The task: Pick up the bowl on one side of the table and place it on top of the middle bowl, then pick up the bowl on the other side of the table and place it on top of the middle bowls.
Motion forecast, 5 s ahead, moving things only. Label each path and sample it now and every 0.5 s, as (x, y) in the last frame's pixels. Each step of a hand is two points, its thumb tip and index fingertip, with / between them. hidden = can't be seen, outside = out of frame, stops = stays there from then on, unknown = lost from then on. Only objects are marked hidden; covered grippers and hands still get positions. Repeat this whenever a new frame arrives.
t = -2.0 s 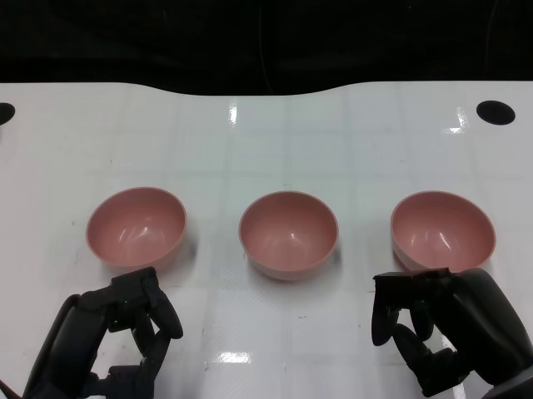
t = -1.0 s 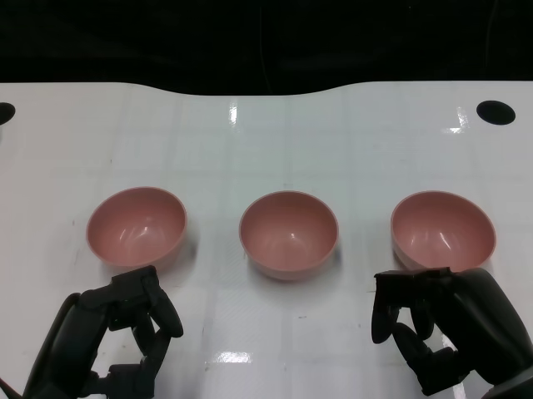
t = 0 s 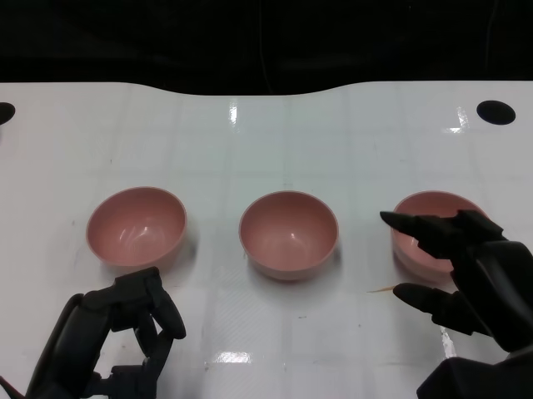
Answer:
pink bowl: (442, 235) (442, 235) (442, 235) (447, 231) (448, 214) (421, 183) (369, 163) (334, 187) (299, 211) (287, 216) (280, 222)
left robot hand: (167, 331)/(181, 337) (173, 331)/(186, 338) (176, 329)/(191, 336) (179, 326)/(194, 333) (182, 324)/(197, 331) (182, 324)/(197, 331) (183, 323)/(198, 330) (187, 322)/(202, 329) (191, 320)/(206, 328) stops
right robot hand: (394, 289)/(381, 214) (411, 293)/(401, 205) (423, 294)/(412, 208) (426, 288)/(413, 222) (424, 267)/(413, 224) (403, 235)/(396, 200) (357, 218)/(351, 181) (326, 242)/(317, 206) (295, 266)/(283, 232) (286, 269)/(267, 224) (281, 276)/(253, 220)

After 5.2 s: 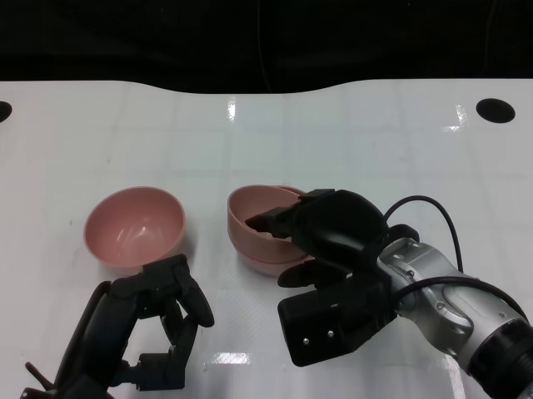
left robot hand: (192, 318)/(209, 325) (192, 318)/(209, 325) (188, 316)/(204, 324) (183, 315)/(200, 323) (183, 313)/(195, 287) (182, 311)/(189, 252) (182, 308)/(184, 217) (163, 303)/(171, 210) (152, 295)/(162, 214) (149, 290)/(162, 239) (152, 275)/(166, 246)
right robot hand: (279, 282)/(246, 222) (283, 276)/(247, 209) (310, 286)/(277, 224) (336, 295)/(308, 239) (356, 300)/(334, 268) (376, 304)/(359, 298) (396, 308)/(385, 327) (396, 310)/(384, 328) (394, 310)/(381, 329) stops

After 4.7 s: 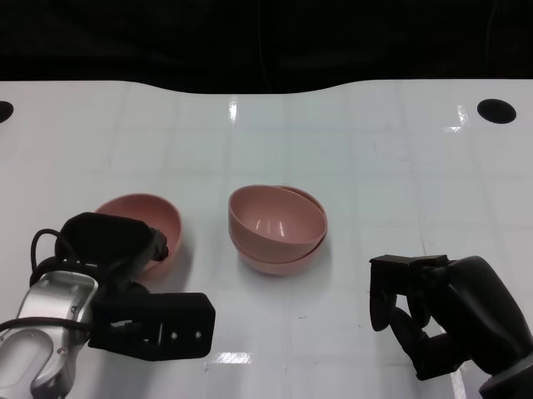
pink bowl: (132, 238) (133, 225) (139, 201) (173, 162) (255, 179) (265, 195) (274, 210) (276, 217) stops
left robot hand: (148, 288)/(164, 253) (155, 266)/(167, 242) (159, 246)/(170, 220) (177, 209)/(186, 182) (206, 194)/(217, 181) (221, 210)/(234, 198) (236, 227)/(250, 216) (244, 251)/(264, 215) (240, 273)/(260, 199) (227, 295)/(243, 218) (213, 321)/(226, 259)
right robot hand: (391, 310)/(377, 329) (391, 309)/(378, 328) (390, 310)/(377, 329) (388, 312)/(375, 331) (385, 314)/(372, 333) (384, 315)/(371, 334) (383, 315)/(370, 334) (383, 315)/(369, 334) (383, 316)/(369, 335) stops

